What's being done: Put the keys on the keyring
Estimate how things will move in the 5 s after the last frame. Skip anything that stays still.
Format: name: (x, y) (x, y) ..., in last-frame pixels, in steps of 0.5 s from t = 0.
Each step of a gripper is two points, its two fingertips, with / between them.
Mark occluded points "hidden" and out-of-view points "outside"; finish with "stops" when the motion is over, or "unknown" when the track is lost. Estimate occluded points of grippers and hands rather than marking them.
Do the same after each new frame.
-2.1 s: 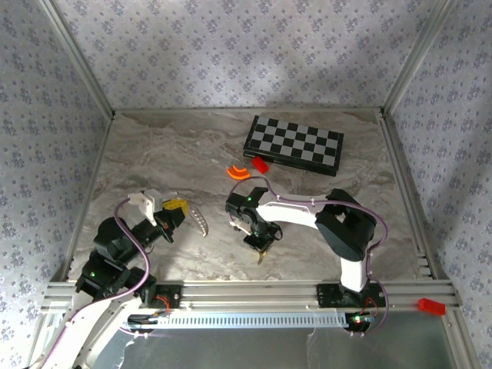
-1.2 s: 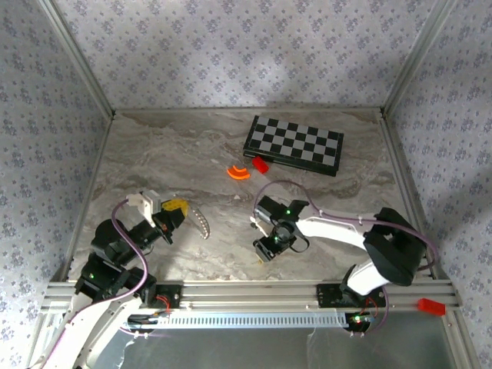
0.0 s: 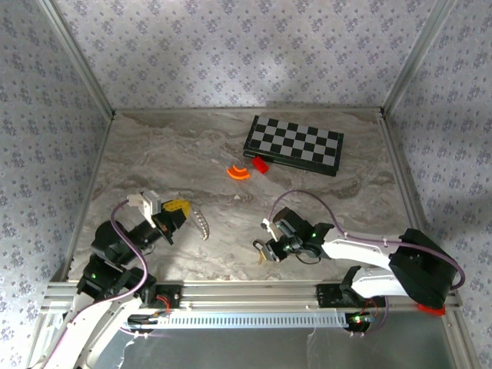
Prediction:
large metal keyring: (196, 218) (196, 218) (196, 218) (196, 218) (196, 218) (198, 219) (202, 222) (206, 224) stops
robot's left gripper: (188, 202)/(188, 202) (187, 201)/(187, 202) (187, 201)/(187, 201) (187, 201)/(188, 201) (187, 201)/(187, 201) (187, 203)/(187, 203) (192, 204)/(193, 204) (199, 208)/(199, 208) (201, 211)/(202, 211) stops
robot's right gripper: (264, 252)/(269, 249) (267, 251)/(267, 251) (266, 244)/(266, 244) (277, 251)/(277, 250) (280, 252)/(280, 252) (276, 252)/(285, 246) (273, 254)/(290, 246) (272, 252)/(290, 243) (271, 253)/(289, 245) (277, 255)/(288, 250) (278, 255)/(284, 252)

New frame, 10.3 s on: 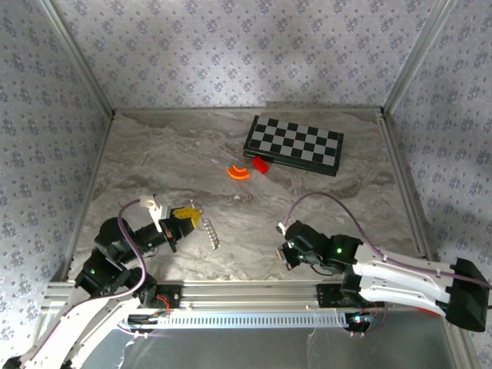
large metal keyring: (207, 225) (211, 229) (216, 234) (219, 240) (220, 244) stops
key with black tag: (279, 254) (267, 247) (258, 244) (250, 245) (243, 247) (236, 247) (232, 246) (229, 243) (227, 241) stops
robot's left gripper: (199, 212)/(199, 212) (205, 214)/(205, 214) (209, 221)/(209, 221) (217, 230)/(217, 230) stops
robot's right gripper: (280, 250)/(281, 250) (269, 243)/(269, 243) (260, 243)/(260, 243) (254, 243)/(254, 243) (247, 246)/(247, 246) (240, 246)/(240, 246) (236, 243)/(236, 242) (232, 240)/(233, 239) (230, 238)/(230, 238) stops

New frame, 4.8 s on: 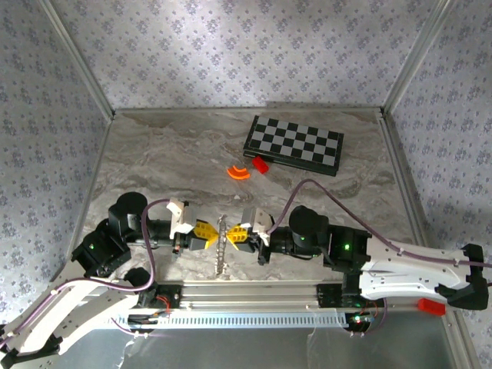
large metal keyring: (221, 245) (221, 246) (221, 247) (225, 244) (229, 243) (229, 251) (229, 257) (228, 257) (228, 256) (230, 254) (235, 252)
key with black tag: (225, 240) (224, 241) (223, 242) (227, 241) (231, 241) (232, 246) (231, 252) (231, 252) (231, 252) (231, 250) (233, 248)
robot's left gripper: (219, 234)/(219, 234) (219, 234)/(219, 234) (219, 233)/(219, 233) (224, 230)/(224, 230) (228, 228)/(228, 228) (228, 240)/(228, 240) (229, 245)/(229, 245) (229, 245)/(229, 245) (230, 245)/(230, 245) (230, 243)/(230, 243) (226, 229)/(227, 242)
robot's right gripper: (228, 236)/(228, 235) (228, 236)/(228, 236) (225, 239)/(225, 238) (227, 238)/(227, 238) (231, 238)/(233, 232) (245, 240)/(247, 230) (233, 254)/(234, 245) (232, 251)/(233, 247) (231, 251)/(232, 246) (232, 247)/(232, 246) (239, 244)/(239, 244)

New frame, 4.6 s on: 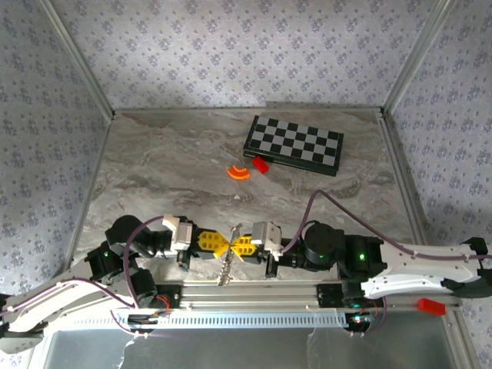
large metal keyring: (230, 254) (237, 251) (238, 251) (239, 250) (240, 250) (241, 249) (244, 251) (240, 258) (239, 254) (242, 249) (248, 243)
key with black tag: (231, 250) (234, 248) (236, 248) (238, 248) (241, 248) (241, 248) (244, 248) (241, 249) (240, 249) (242, 247) (246, 244)
robot's left gripper: (231, 243)/(231, 243) (225, 228)/(226, 241) (230, 235)/(231, 243) (240, 235)/(240, 242) (241, 237)/(241, 242) (240, 241)/(240, 241) (241, 241)/(241, 241) (239, 238)/(239, 238) (239, 239)/(239, 239) (239, 231)/(239, 245) (235, 228)/(236, 241)
robot's right gripper: (232, 246)/(233, 246) (240, 242)/(240, 241) (247, 241)/(247, 240) (248, 243)/(248, 243) (247, 243)/(247, 242) (246, 243)/(246, 241) (240, 243)/(242, 233) (241, 246)/(243, 235) (241, 243)/(241, 240) (245, 243)/(245, 243) (253, 238)/(253, 237)

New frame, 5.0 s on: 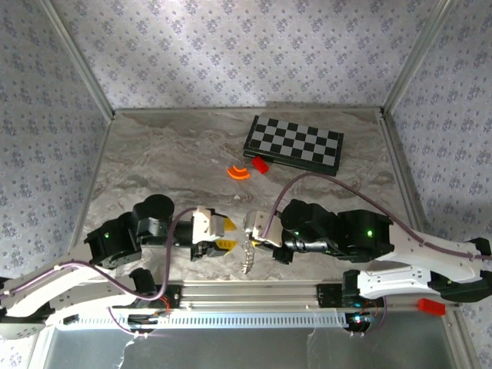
robot's left gripper: (235, 228)/(237, 241) (243, 230)/(244, 241) (247, 234)/(247, 241) (247, 239)/(247, 239) (245, 239)/(245, 239) (247, 235)/(247, 235) (247, 233)/(247, 234) (243, 227)/(244, 235) (240, 226)/(241, 240) (241, 228)/(242, 236) (243, 231)/(243, 231)

